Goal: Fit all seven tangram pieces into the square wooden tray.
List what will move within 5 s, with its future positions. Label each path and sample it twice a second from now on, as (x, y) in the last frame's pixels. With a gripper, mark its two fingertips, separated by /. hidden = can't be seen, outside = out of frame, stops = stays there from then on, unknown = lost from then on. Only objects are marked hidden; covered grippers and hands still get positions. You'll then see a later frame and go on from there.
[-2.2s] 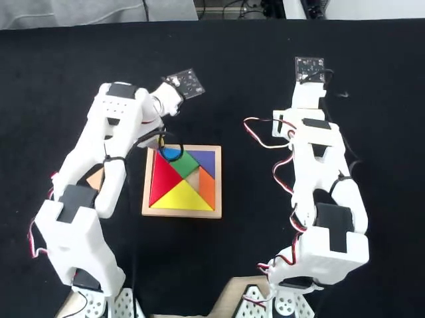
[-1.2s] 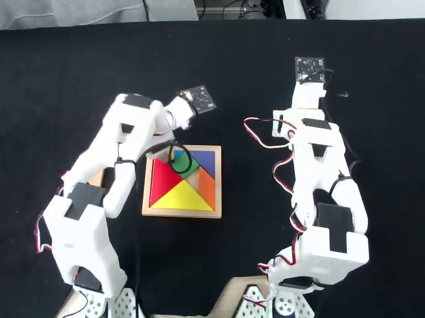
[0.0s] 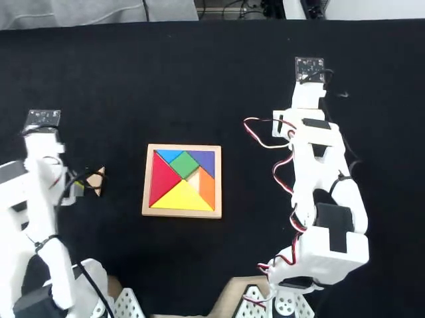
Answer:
small tan triangle: (97, 181) hidden (96, 182) (98, 184) (128, 182) (175, 178) (195, 178) (195, 178) (195, 178) (195, 178) hidden
left gripper: (72, 183)/(80, 184) (89, 176)/(108, 177) (86, 178)/(106, 178) (85, 181)/(108, 179) (115, 179)/(138, 177) (165, 173)/(187, 172) (184, 172)/(205, 171) (180, 171)/(203, 170) (118, 171)/(146, 162) (70, 180)/(93, 171) (65, 186)/(78, 182)
right gripper: (295, 138)/(301, 138) (295, 138)/(301, 138) (294, 138)/(300, 138) (294, 138)/(300, 138) (294, 138)/(300, 138) (294, 138)/(300, 138) (294, 138)/(300, 138) (294, 138)/(300, 138) (284, 140)/(290, 140) (237, 158)/(243, 157) (203, 174)/(208, 171)

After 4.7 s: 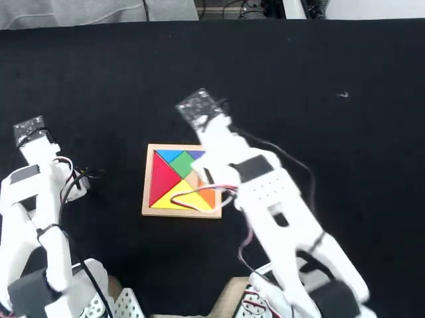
left gripper: (65, 186)/(82, 180) (66, 185)/(74, 183) (66, 185)/(74, 183) (66, 185)/(74, 183) (66, 182)/(74, 179) (62, 156)/(71, 152) (43, 133)/(54, 131) (44, 143)/(55, 141) (67, 160)/(75, 158) (87, 155)/(94, 154) (95, 175)/(102, 174)
right gripper: (211, 170)/(216, 167) (198, 177)/(203, 174) (196, 177)/(201, 174) (195, 177)/(200, 174) (211, 161)/(217, 158) (257, 146)/(263, 144) (285, 145)/(291, 143) (288, 162)/(294, 161) (292, 178)/(297, 177) (303, 157)/(309, 157) (293, 178)/(298, 177)

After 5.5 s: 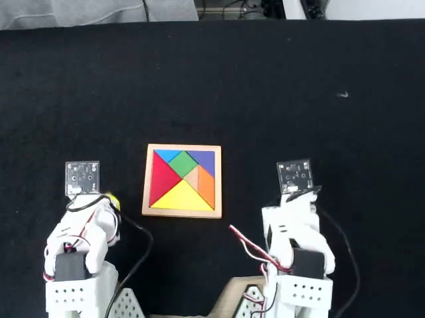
left gripper: (102, 195)/(109, 194) (101, 213)/(108, 211) stops
right gripper: (282, 198)/(288, 197) (270, 213)/(276, 213) stops

